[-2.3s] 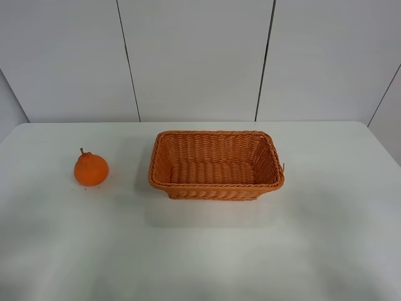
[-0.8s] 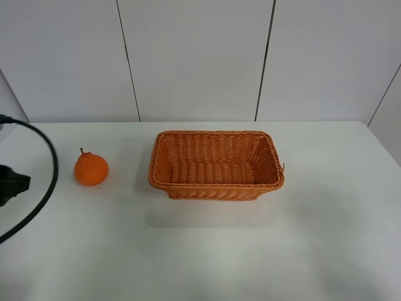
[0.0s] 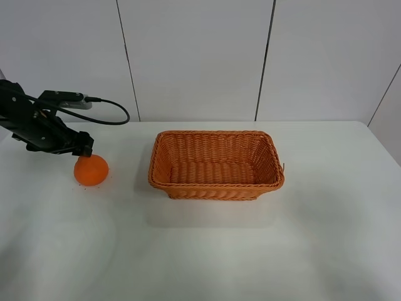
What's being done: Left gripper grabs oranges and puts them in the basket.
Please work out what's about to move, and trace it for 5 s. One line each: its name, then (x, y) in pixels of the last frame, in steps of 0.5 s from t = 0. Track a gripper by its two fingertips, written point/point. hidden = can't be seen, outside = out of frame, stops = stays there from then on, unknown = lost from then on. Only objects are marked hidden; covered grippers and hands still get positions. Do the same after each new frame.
orange with stem: (91, 169) (92, 171) (91, 171) (88, 161) (86, 145) (138, 143) (190, 140) (206, 151) (210, 164) stops
left gripper: (87, 156)/(92, 144) (94, 169)/(99, 156) (88, 173)/(101, 163) (82, 161)/(100, 153) (80, 143)/(98, 135) (133, 140)/(152, 133) (185, 137)/(206, 132) (202, 148)/(223, 144) (206, 162)/(228, 157) (216, 164)/(229, 156) (219, 162)/(229, 151)

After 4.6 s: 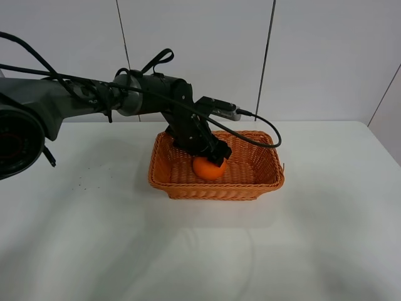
left gripper: (219, 166)/(229, 156) (219, 159)/(229, 147) (216, 115)/(224, 97) (153, 95)/(160, 76) (91, 75)/(96, 55) (61, 78)/(66, 56) (38, 74)/(40, 51) outside outside outside outside

